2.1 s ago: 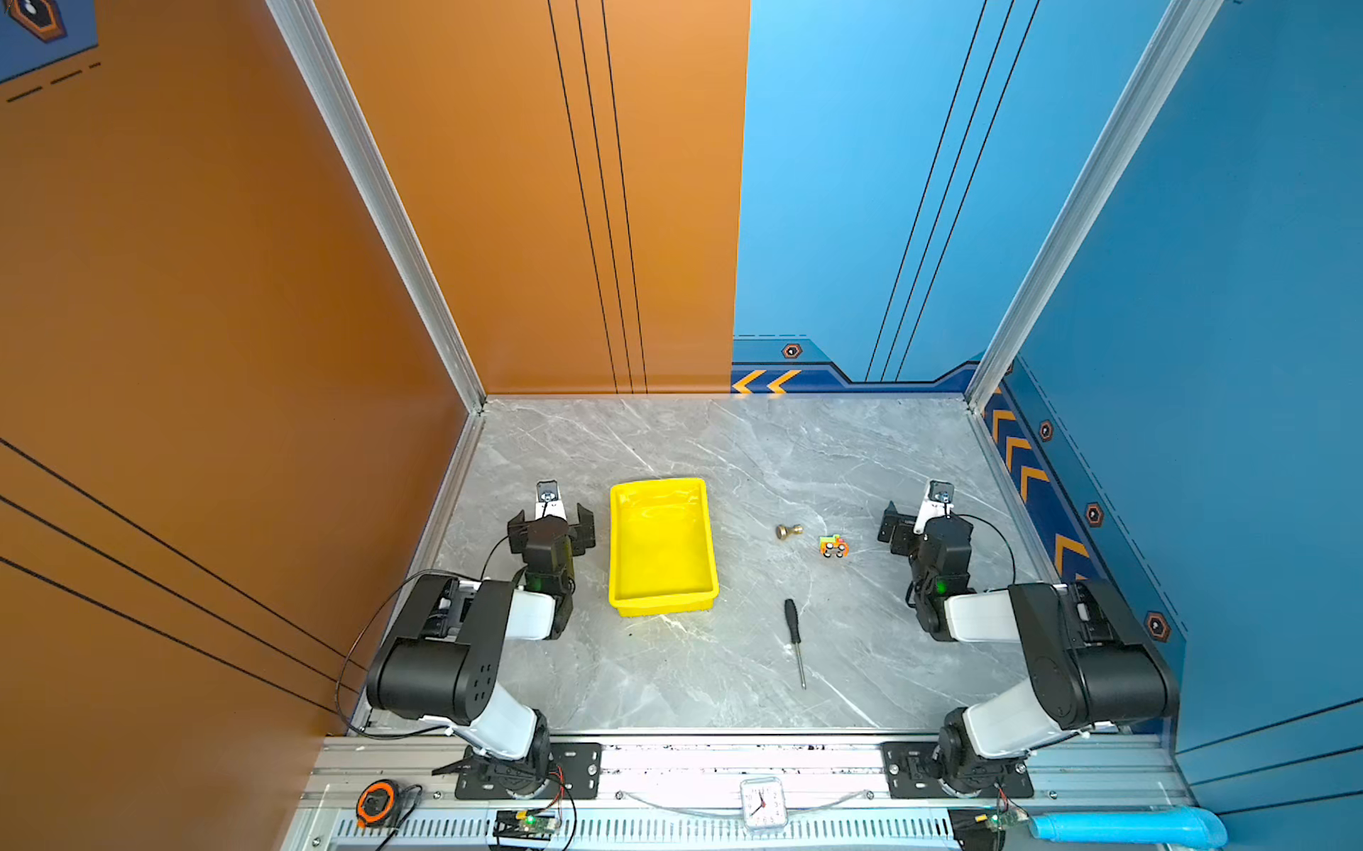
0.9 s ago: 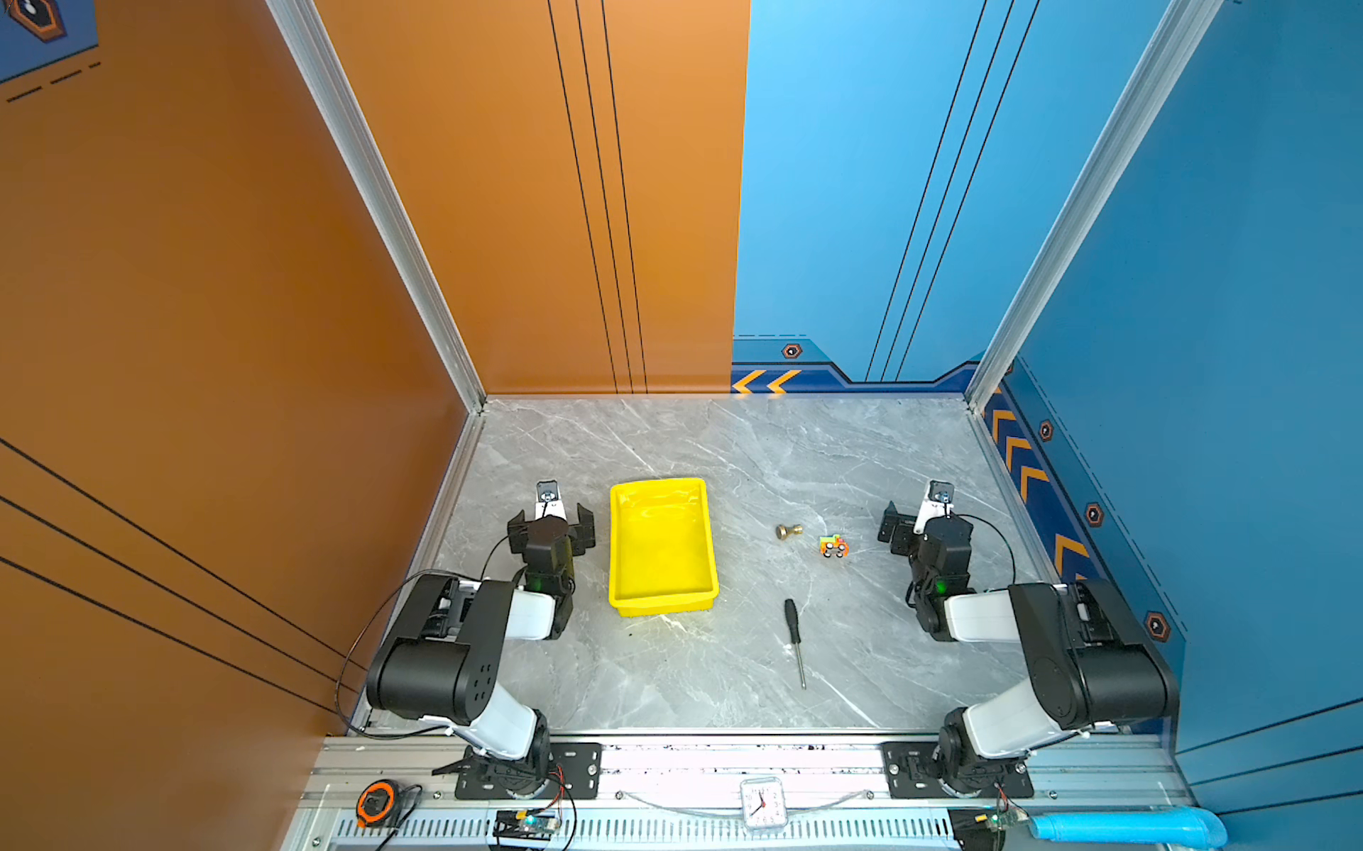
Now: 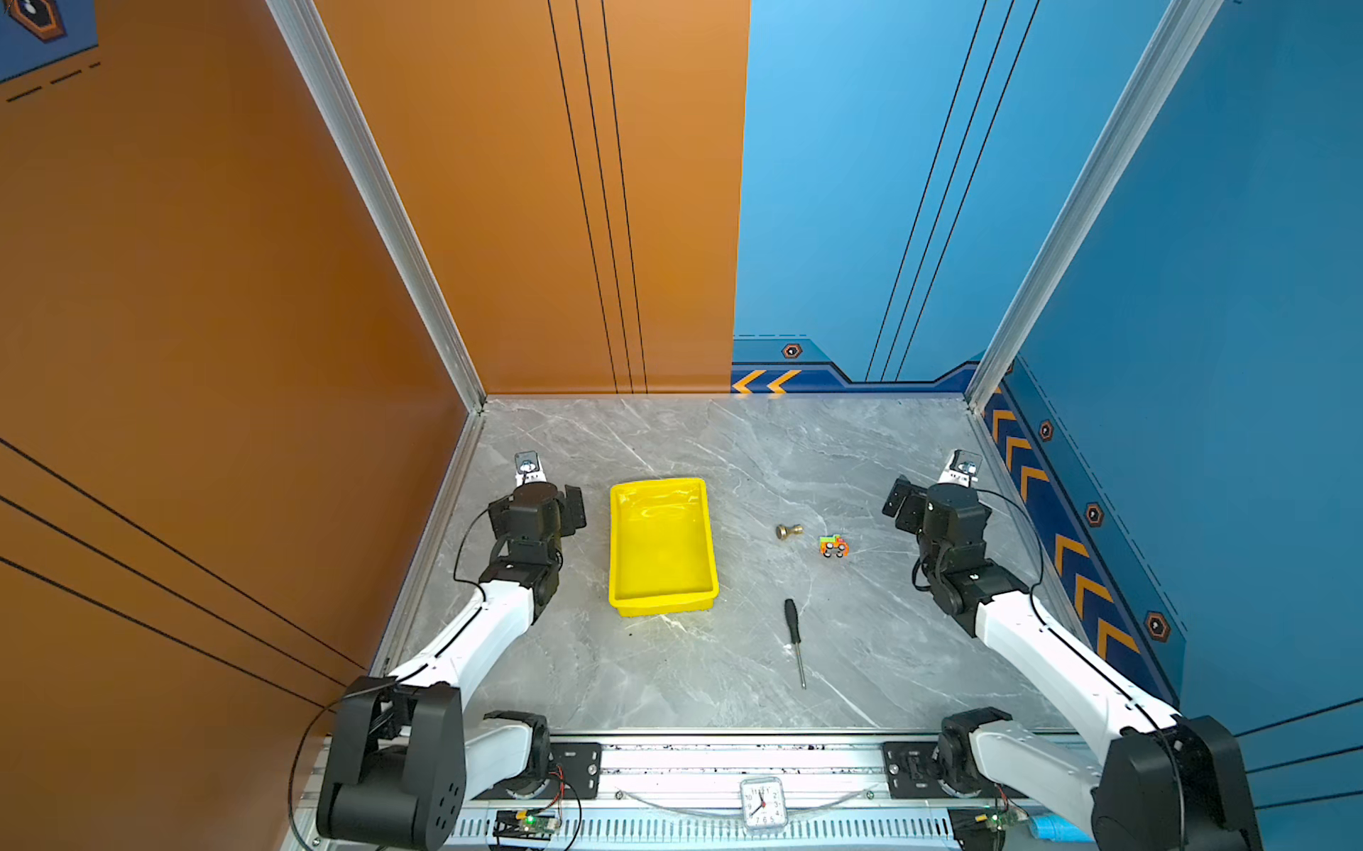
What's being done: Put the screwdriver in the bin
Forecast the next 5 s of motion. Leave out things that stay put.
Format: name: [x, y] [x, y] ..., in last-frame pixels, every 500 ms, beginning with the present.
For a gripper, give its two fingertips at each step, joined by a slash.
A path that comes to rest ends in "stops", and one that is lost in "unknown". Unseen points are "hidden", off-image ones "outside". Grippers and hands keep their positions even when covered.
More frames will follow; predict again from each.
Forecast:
black-handled screwdriver: [794, 638] [794, 638] [794, 638] [794, 638] [794, 638] [797, 638] [773, 587] [713, 525] [675, 519] [670, 528] [667, 538]
robot's left gripper: [511, 499]/[566, 489] [558, 520]/[614, 515] [604, 541]/[659, 543] [599, 554]/[654, 555] [588, 557]/[643, 556] [578, 557]/[634, 553] [570, 554]/[625, 548] [560, 555]/[615, 546] [555, 556]/[609, 546] [553, 557]/[608, 547] [544, 560]/[599, 547]
robot's right gripper: [901, 479]/[958, 498] [850, 536]/[908, 549] [790, 596]/[844, 595] [775, 611]/[813, 608] [780, 616]/[798, 614] [784, 614]/[794, 614] [767, 559]/[777, 558] [698, 495]/[708, 495] [666, 491]/[676, 491] [661, 508]/[670, 508] [658, 518]/[667, 518]

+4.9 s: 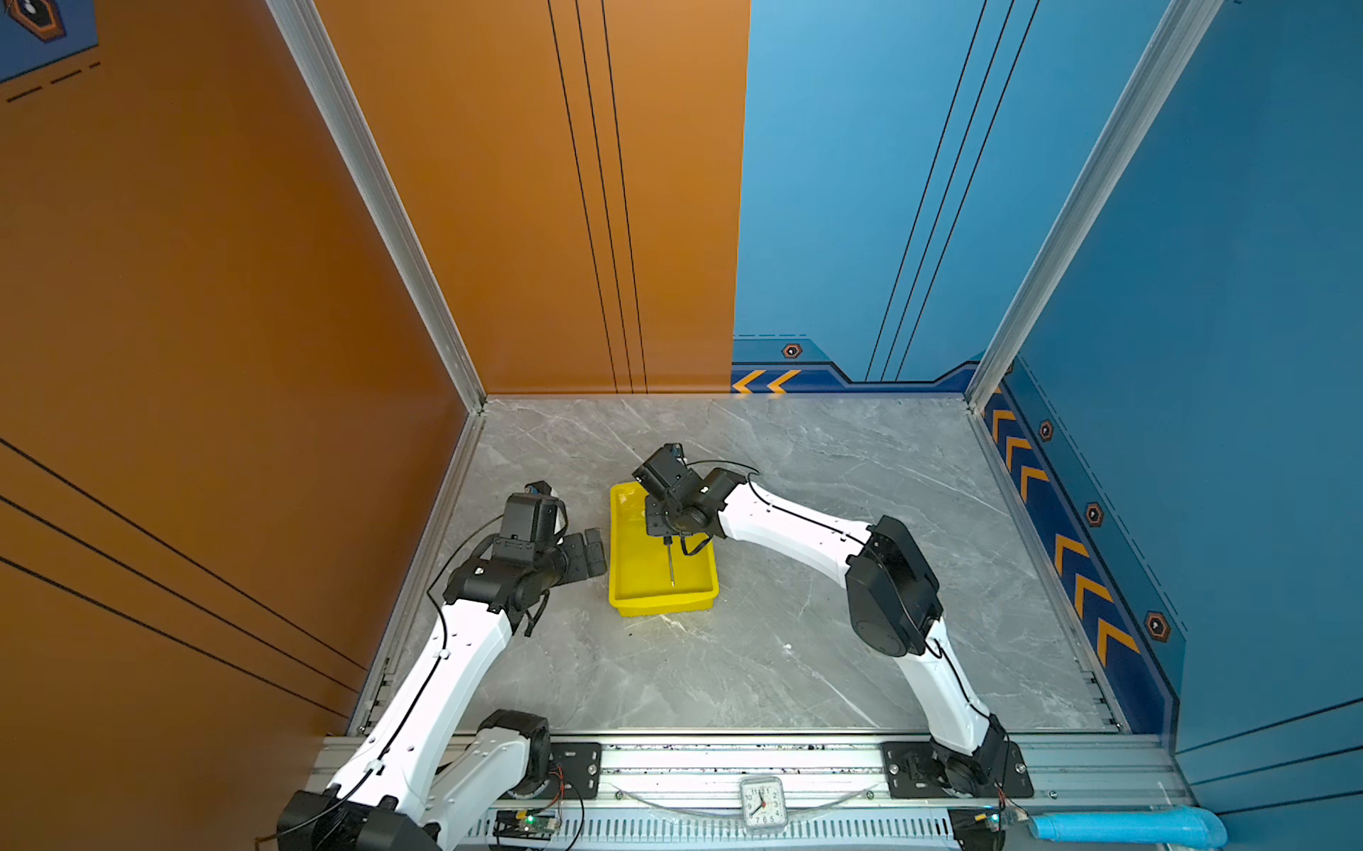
robot's left gripper: [546, 559]/[601, 547] [542, 562]/[597, 548] [542, 564]/[596, 551] [542, 566]/[597, 553] [542, 565]/[597, 552] [542, 565]/[597, 552] [541, 565]/[596, 552] [541, 565]/[595, 552] [541, 563]/[595, 550] [517, 541]/[573, 527] [487, 540]/[543, 526]
robot's right gripper: [660, 517]/[669, 517] [652, 522]/[661, 521] [653, 528]/[662, 528] [655, 528]/[664, 528] [656, 528]/[665, 527] [657, 530]/[665, 530] [655, 529]/[669, 529] [648, 528]/[672, 527] [651, 499]/[686, 494] [797, 487]/[857, 484] [914, 526]/[974, 544]

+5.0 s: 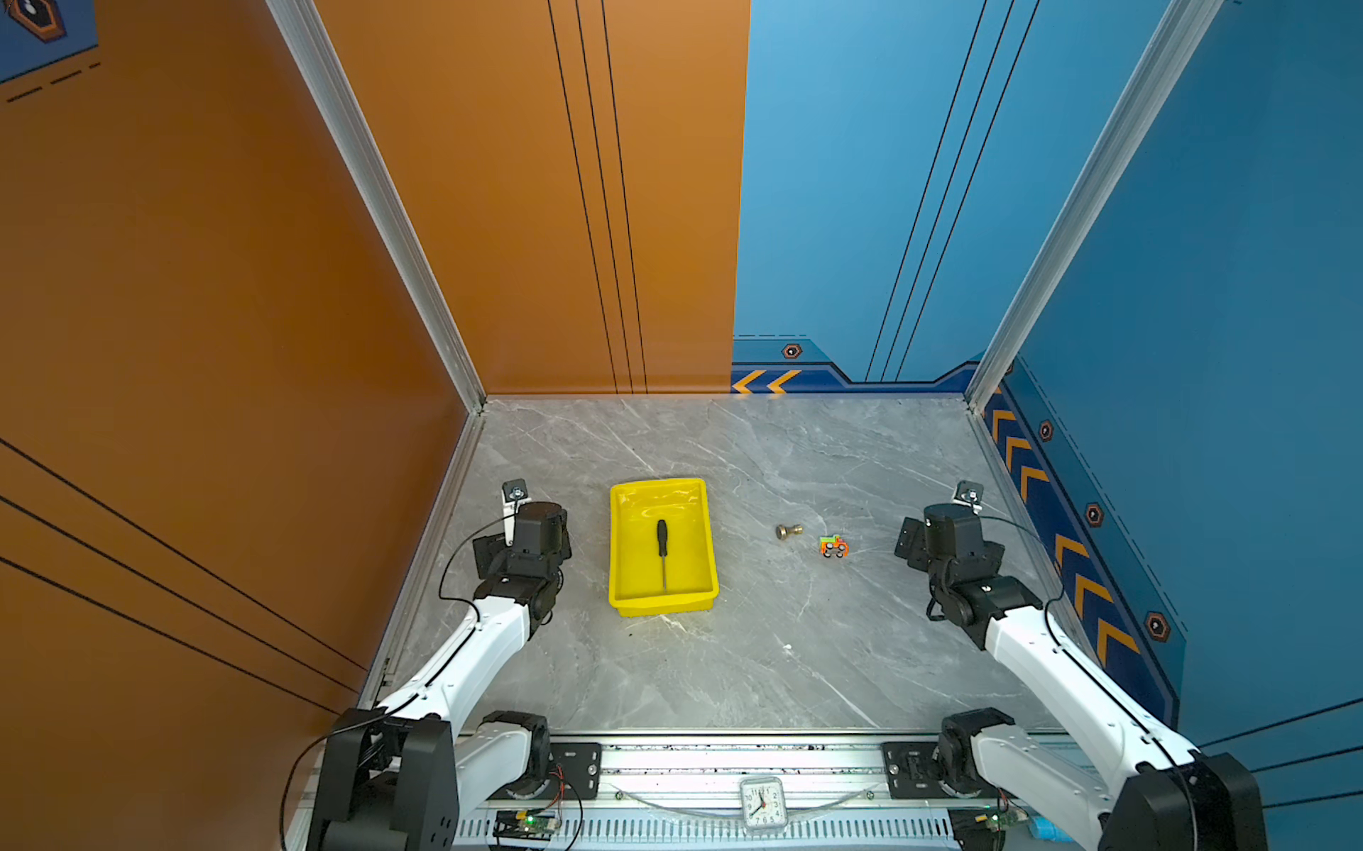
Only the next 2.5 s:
robot's left gripper: [487, 540]/[543, 526] [490, 540]/[545, 530] [517, 519]/[571, 515] [535, 516]/[586, 515] stops
robot's right gripper: [914, 526]/[974, 544] [907, 527]/[965, 540] [885, 508]/[939, 514] stops

